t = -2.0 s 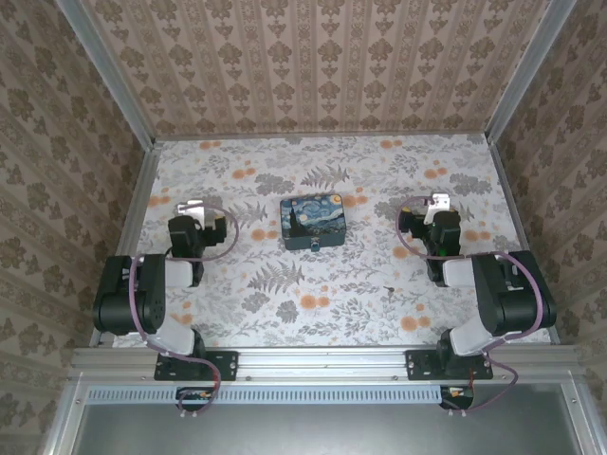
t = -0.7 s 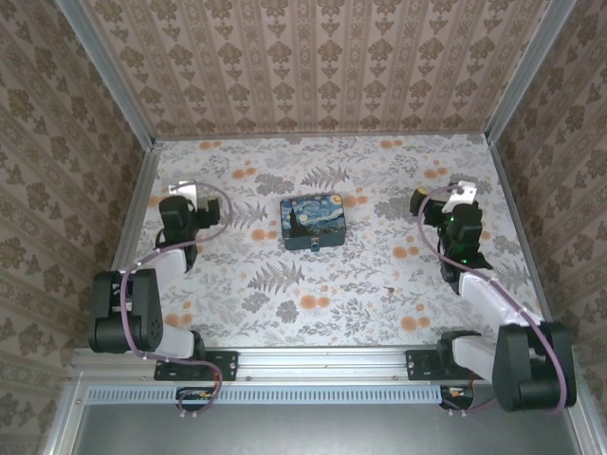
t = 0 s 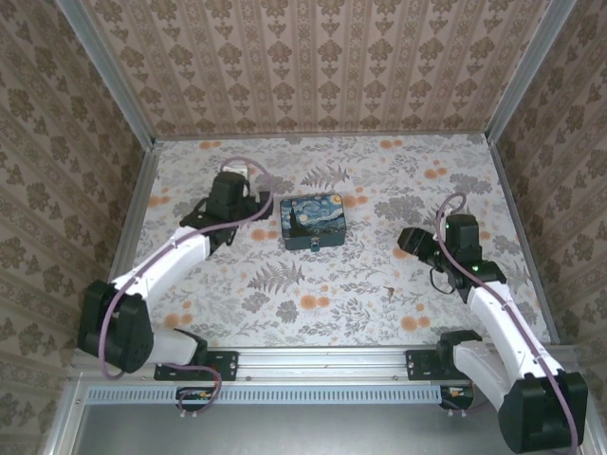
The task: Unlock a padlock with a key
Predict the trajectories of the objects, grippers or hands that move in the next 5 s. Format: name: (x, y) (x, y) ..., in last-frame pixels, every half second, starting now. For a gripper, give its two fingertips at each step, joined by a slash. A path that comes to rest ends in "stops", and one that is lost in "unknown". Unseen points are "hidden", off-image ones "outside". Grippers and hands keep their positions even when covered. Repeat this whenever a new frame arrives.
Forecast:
robot's left gripper: (229, 195)/(263, 193) (243, 225)/(276, 219) (250, 238)/(281, 233) (251, 240)/(282, 234) (251, 240)/(282, 234) (253, 238)/(283, 233) (254, 239)/(284, 234) (253, 239)/(283, 232) (289, 242)/(309, 236) (319, 246)/(336, 242) (334, 248)/(345, 245)
robot's right gripper: (403, 235)/(421, 243) (389, 278)/(408, 282) (381, 286)/(398, 287) (382, 285)/(395, 285) (381, 286)/(395, 286) (384, 287)/(394, 287) (385, 284)/(386, 284) (370, 278)/(371, 278) (350, 263)/(350, 263) (342, 260)/(343, 260) (342, 259)/(343, 259)

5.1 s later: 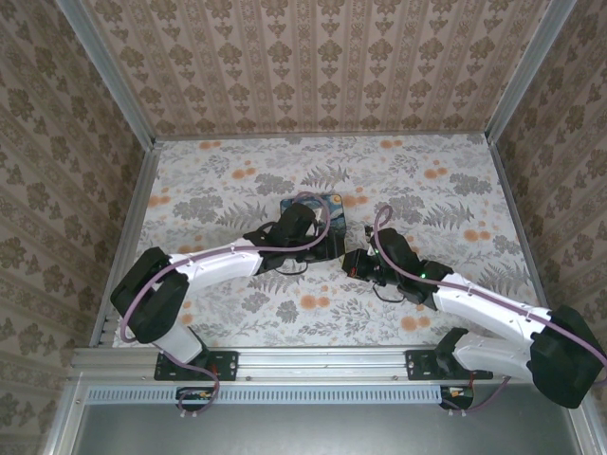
small metal key: hidden hidden hidden hidden hidden hidden (328, 263) (321, 244) (320, 235) stops
robot's left gripper: (337, 247)/(346, 244) (341, 247)/(347, 245) (335, 249)/(351, 245) (343, 254)/(354, 248) (349, 251)/(352, 250) (348, 253)/(348, 252) (330, 249)/(330, 249) (324, 225)/(324, 225) (320, 212)/(320, 212) stops
robot's right gripper: (342, 259)/(343, 259) (343, 260)/(343, 260) (344, 261)/(344, 261) (344, 263)/(345, 263) (344, 262)/(345, 262) (345, 261)/(346, 261) (353, 249)/(360, 253) (339, 235)/(348, 239) (329, 223)/(335, 225) (319, 225)/(322, 227) (320, 226)/(320, 226)

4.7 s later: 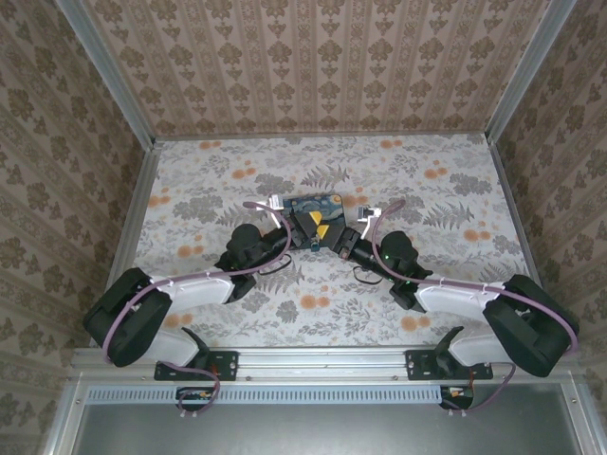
small metal key: (319, 230) (320, 230) (337, 239) (320, 245) hidden hidden hidden hidden (297, 247) (302, 236) (306, 230)
robot's left gripper: (319, 210)/(319, 210) (318, 211)/(319, 210) (289, 214)/(302, 206) (289, 239)/(305, 230) (300, 244)/(311, 238) (306, 242)/(312, 239) (309, 238)/(309, 238) (307, 241)/(307, 241) (296, 228)/(296, 228) (300, 209)/(300, 209) (306, 206)/(306, 206)
robot's right gripper: (319, 225)/(321, 227) (320, 227)/(320, 227) (341, 240)/(342, 240) (318, 251)/(318, 250) (311, 253)/(312, 253) (309, 253)/(309, 253) (307, 254)/(308, 253) (314, 251)/(332, 243) (323, 239)/(336, 240) (311, 224)/(318, 227) (310, 222)/(314, 224)

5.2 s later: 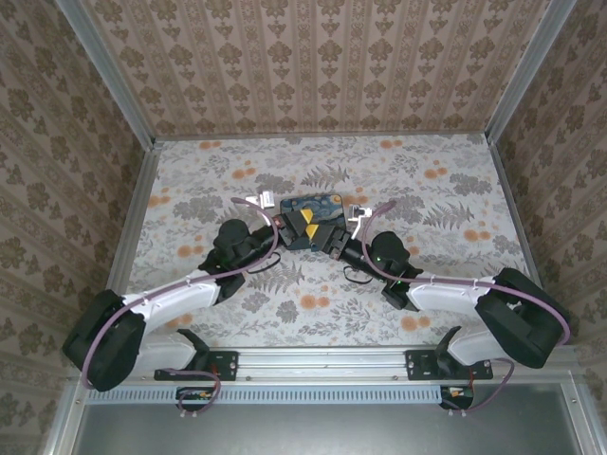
small metal key: (307, 228) (308, 228) (308, 228) (309, 231) (311, 233) (316, 234) (325, 241) (324, 243) (324, 242) (323, 238) (321, 235)
robot's left gripper: (310, 208)/(310, 208) (310, 207)/(310, 207) (311, 207)/(311, 207) (310, 209)/(311, 208) (310, 214)/(311, 214) (304, 222)/(314, 217) (308, 216)/(321, 210) (309, 220)/(322, 213) (309, 219)/(320, 212) (311, 220)/(320, 213) (313, 228)/(322, 222)
robot's right gripper: (309, 224)/(312, 225) (309, 224)/(312, 225) (309, 226)/(311, 226) (311, 228)/(311, 228) (314, 231)/(314, 231) (324, 234)/(324, 234) (332, 242)/(332, 242) (330, 244)/(331, 244) (331, 240)/(331, 240) stops

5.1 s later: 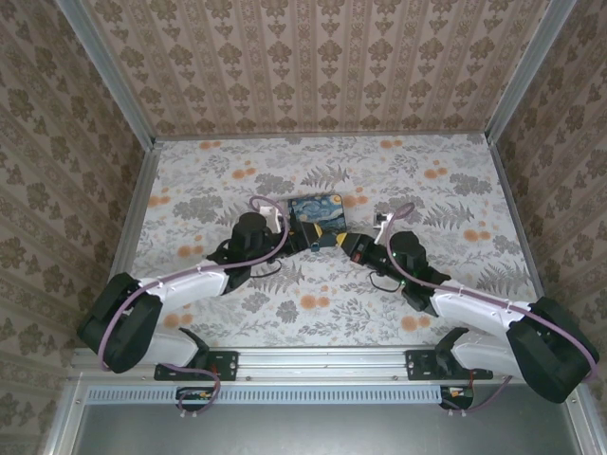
robot's left gripper: (309, 233)/(320, 226) (300, 244)/(318, 244) (301, 249)/(321, 252) (305, 248)/(324, 252) (307, 246)/(325, 250) (311, 241)/(329, 246) (316, 241)/(333, 244) (319, 236)/(334, 237) (321, 235)/(329, 236) (326, 238)/(329, 238) (327, 238)/(327, 238)
robot's right gripper: (340, 234)/(341, 234) (346, 217)/(346, 217) (335, 214)/(335, 215) (327, 208)/(327, 208) (325, 210)/(326, 211) stops

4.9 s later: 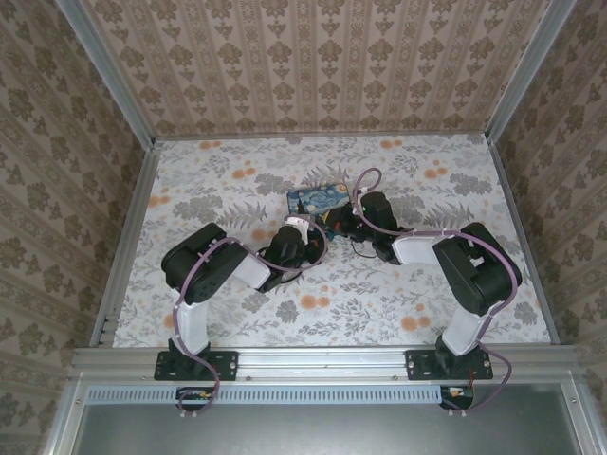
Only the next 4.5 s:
blue Starry Night tin box: (321, 212) (318, 217) (316, 222) (314, 227) (314, 227) (314, 226) (315, 223) stops
robot's left gripper: (328, 238)/(328, 238) (320, 245)/(320, 245) (311, 255)/(311, 255) (309, 260)/(315, 260) (296, 253)/(314, 255) (300, 249)/(318, 254) (306, 244)/(323, 249) (312, 241)/(328, 246) stops

